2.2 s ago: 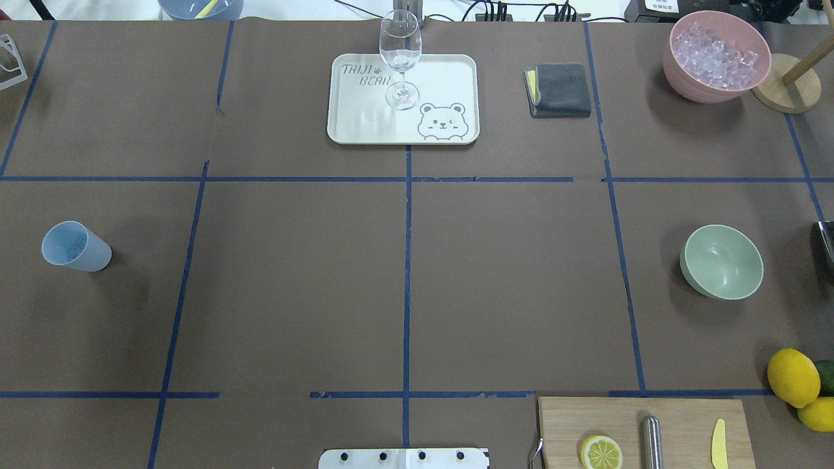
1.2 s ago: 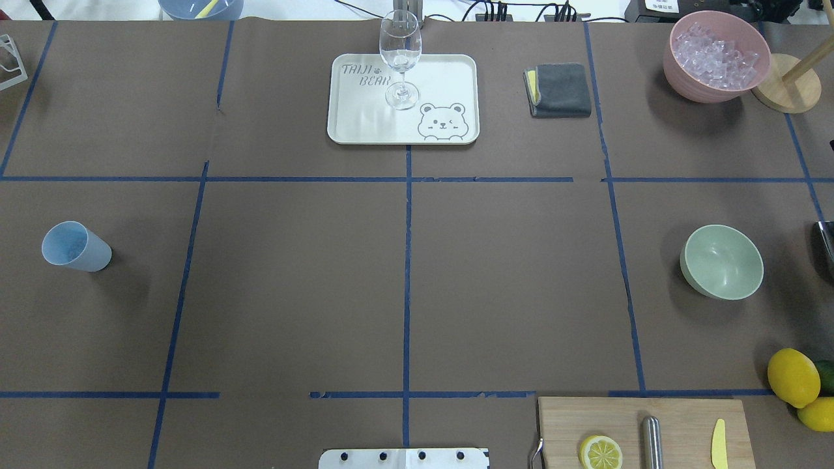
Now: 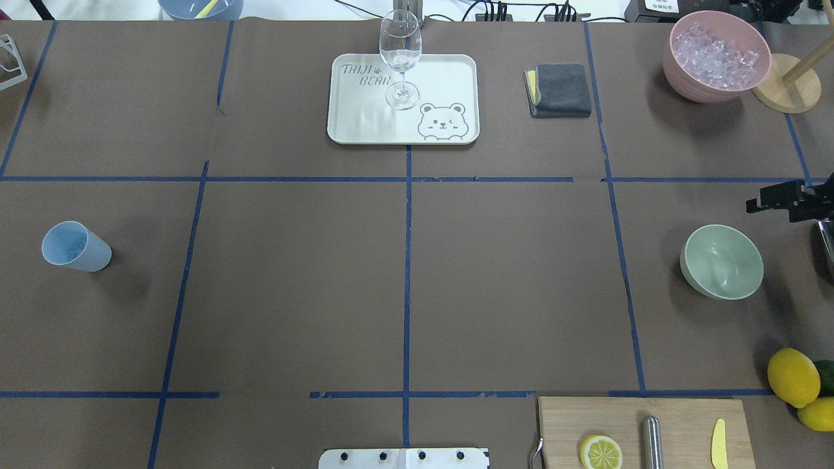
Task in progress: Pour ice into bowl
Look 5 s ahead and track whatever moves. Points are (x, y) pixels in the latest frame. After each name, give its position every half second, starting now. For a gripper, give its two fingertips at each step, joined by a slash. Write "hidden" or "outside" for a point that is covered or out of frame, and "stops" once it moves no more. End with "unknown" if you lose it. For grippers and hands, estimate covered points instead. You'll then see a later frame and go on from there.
green bowl: (722, 262) (722, 262) (721, 262) (720, 262) (717, 247) (647, 199) (523, 203) (419, 223) (371, 240) (340, 245) (315, 251)
robot's left gripper: outside outside outside outside/(15, 200) (2, 237)/(59, 236) (24, 282)/(77, 278) (33, 289)/(85, 286) (59, 286)/(109, 283) (55, 276)/(106, 274) (32, 257)/(85, 253) (44, 254)/(96, 250)
robot's right gripper: (748, 208)/(787, 217) (734, 249)/(776, 254) (730, 264)/(762, 265) (739, 268)/(743, 268) (736, 253)/(738, 253) (669, 210)/(672, 211) (539, 213)/(541, 214) (452, 239)/(455, 240) (394, 250)/(397, 251) (362, 246)/(365, 247) (352, 262)/(355, 263)

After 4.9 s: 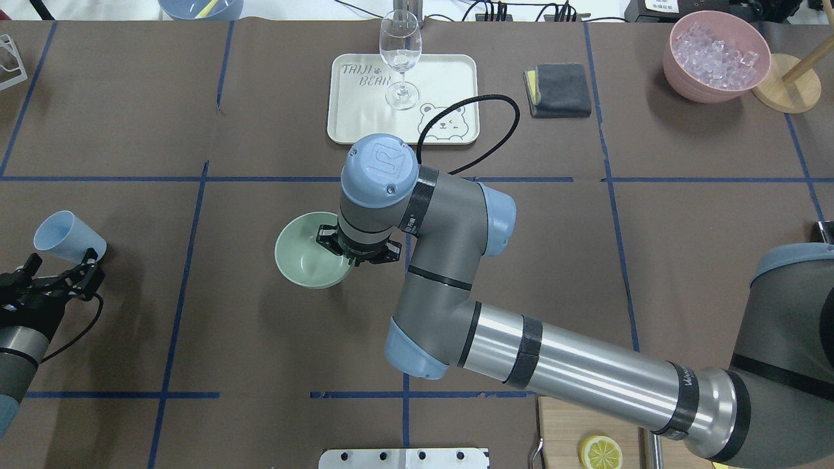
green bowl: (315, 250) (313, 256) (311, 262) (312, 263) (310, 266) stops
light blue cup: (69, 238) (71, 238) (73, 238) (74, 238) (72, 234) (70, 217) (71, 186) (89, 180) (124, 177) (166, 179) (202, 204)
clear ice cubes: hidden hidden hidden hidden hidden hidden hidden hidden (126, 183) (166, 185) (200, 210)
robot's left gripper: (41, 254)/(94, 250) (47, 253)/(99, 249) (51, 248)/(102, 244) (53, 241)/(104, 237) (62, 235)/(109, 231) (65, 213)/(104, 213) (66, 182)/(107, 187) (90, 174)/(130, 184) (111, 169)/(151, 186) (152, 164)/(191, 184) (184, 191)/(222, 211)
robot's right gripper: (352, 260)/(355, 260) (350, 266)/(353, 267) (349, 271)/(352, 272) (349, 272)/(352, 272) (348, 274)/(351, 275) (343, 274)/(346, 275) (336, 265)/(348, 267) (315, 243)/(358, 253) (344, 219)/(393, 234) (405, 210)/(453, 227) (416, 208)/(464, 225)

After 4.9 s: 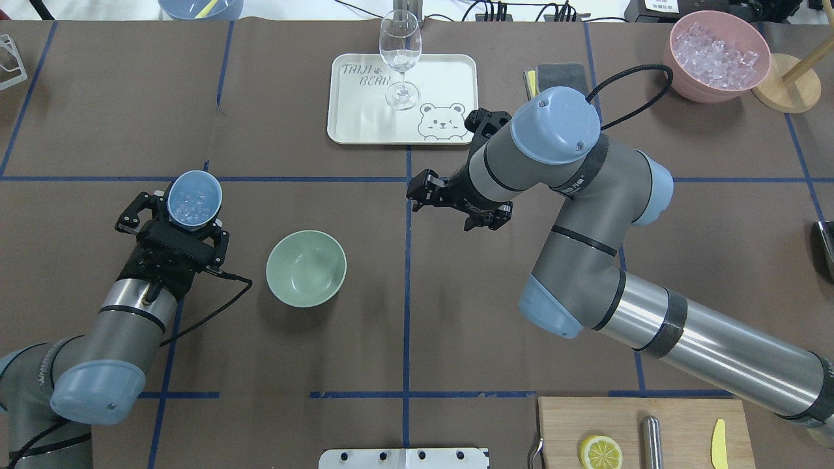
light blue cup: (194, 201) (236, 221) (263, 228) (254, 226) (242, 232) (241, 236) (240, 234) (234, 228) (258, 224) (237, 200) (159, 191)
clear ice cubes: (193, 206) (233, 227) hidden hidden (302, 259) (311, 273) stops
robot's left gripper: (178, 186)/(217, 206) (216, 206)/(249, 227) (244, 207)/(264, 230) (249, 199)/(253, 224) (242, 208)/(235, 232) (244, 214)/(233, 237) (242, 210)/(234, 234) (228, 199)/(233, 230) (240, 201)/(261, 234) (218, 184)/(250, 215) (140, 182)/(180, 209)
robot's right gripper: (416, 208)/(463, 225) (417, 208)/(464, 226) (417, 208)/(464, 226) (416, 208)/(463, 225) (416, 208)/(463, 225) (416, 208)/(463, 225) (415, 208)/(462, 225) (414, 209)/(461, 226) (413, 208)/(460, 226) (411, 208)/(458, 225) (400, 219)/(448, 235)

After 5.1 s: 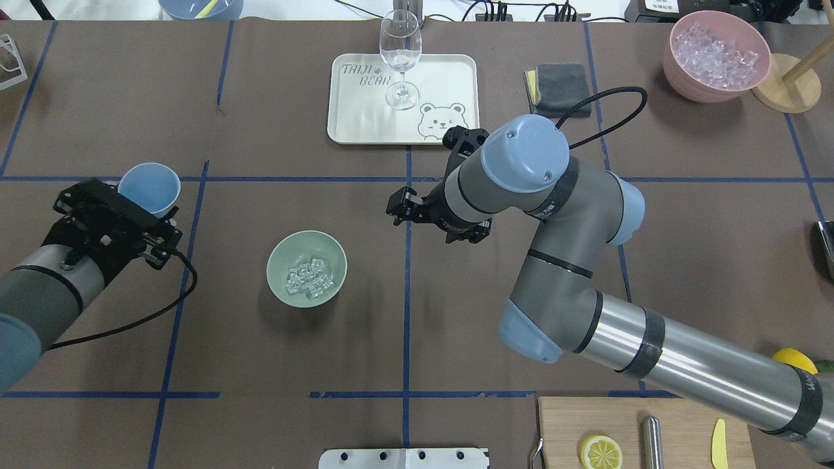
green bowl: (306, 268) (306, 268) (306, 268) (304, 265) (302, 262) (305, 255) (316, 239) (351, 227) (409, 213) (446, 203) (489, 200)
light blue cup: (149, 190) (91, 207) (79, 209) (71, 212) (62, 215) (52, 214) (37, 209) (41, 216) (50, 224) (53, 230) (60, 240)
clear ice cubes: (309, 276) (309, 276) (308, 275) (307, 272) (305, 269) (308, 261) (318, 247) (351, 235) (405, 221) (438, 212) (478, 209)
robot's left gripper: (130, 185)/(171, 210) (87, 204)/(128, 220) (78, 207)/(118, 216) (76, 212)/(114, 216) (68, 215)/(104, 219) (55, 220)/(90, 223) (28, 206)/(65, 206) (43, 215)/(78, 212) (51, 223)/(86, 220) (43, 226)/(90, 224) (30, 224)/(83, 226)
robot's right gripper: (395, 221)/(443, 237) (350, 238)/(399, 253) (312, 262)/(361, 275) (317, 274)/(353, 283) (336, 273)/(339, 274) (334, 267)/(337, 268) (337, 251)/(340, 252) (385, 239)/(388, 240) (444, 226)/(447, 227) (473, 215)/(476, 215) (519, 212)/(522, 212)

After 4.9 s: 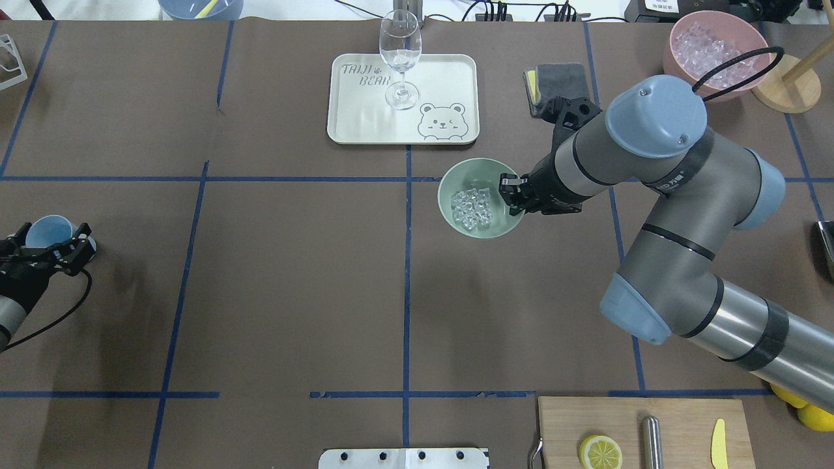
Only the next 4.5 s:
green bowl: (482, 198) (526, 212) (611, 235) (676, 237) (712, 236) (723, 236) stops
clear ice cubes: (472, 207) (515, 220) (594, 242) (656, 244) (693, 241) (704, 241) stops
robot's left gripper: (34, 225)/(87, 226) (20, 214)/(76, 221) outside/(38, 181) outside outside outside outside outside outside outside
robot's right gripper: (512, 211)/(515, 211) (550, 223)/(552, 223) (635, 246)/(638, 246) (702, 243)/(704, 243) (739, 235)/(745, 236) (784, 212)/(827, 208) outside outside outside outside

